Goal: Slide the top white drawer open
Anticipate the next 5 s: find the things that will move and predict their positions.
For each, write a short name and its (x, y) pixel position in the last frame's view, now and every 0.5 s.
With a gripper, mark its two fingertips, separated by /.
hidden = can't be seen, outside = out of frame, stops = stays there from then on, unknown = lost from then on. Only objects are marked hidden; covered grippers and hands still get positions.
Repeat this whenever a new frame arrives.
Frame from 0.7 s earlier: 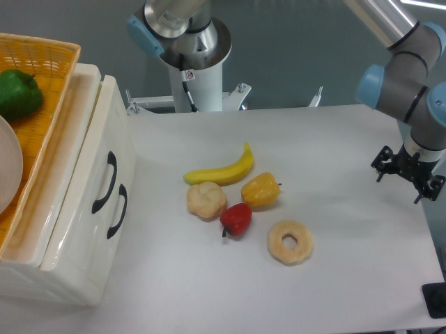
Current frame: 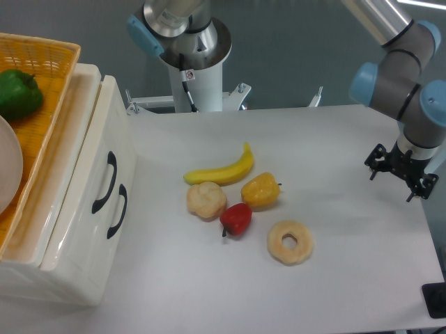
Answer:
gripper: (407, 197)/(373, 177) (393, 198)/(358, 180) (395, 190)/(355, 183) (350, 198)/(309, 194) (295, 186)/(254, 182) (239, 191)/(198, 186) (185, 196)/(142, 187) (165, 194)/(122, 182) (157, 195)/(114, 182) (152, 194)/(109, 181) (146, 195)/(104, 182)

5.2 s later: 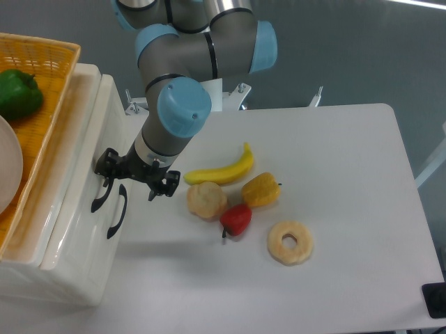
white drawer with black handle: (40, 181) (47, 181) (50, 182) (54, 182) (62, 183) (79, 184) (97, 185) (110, 186) (120, 186) stops
gripper: (148, 196)/(107, 183) (156, 197)/(116, 186) (160, 197)/(118, 185) (163, 198)/(121, 187) (170, 198)/(128, 187) (185, 199)/(144, 188) (204, 200)/(164, 189) (219, 199)/(178, 190) (229, 199)/(189, 189) (233, 201)/(193, 190) (277, 203)/(238, 193)

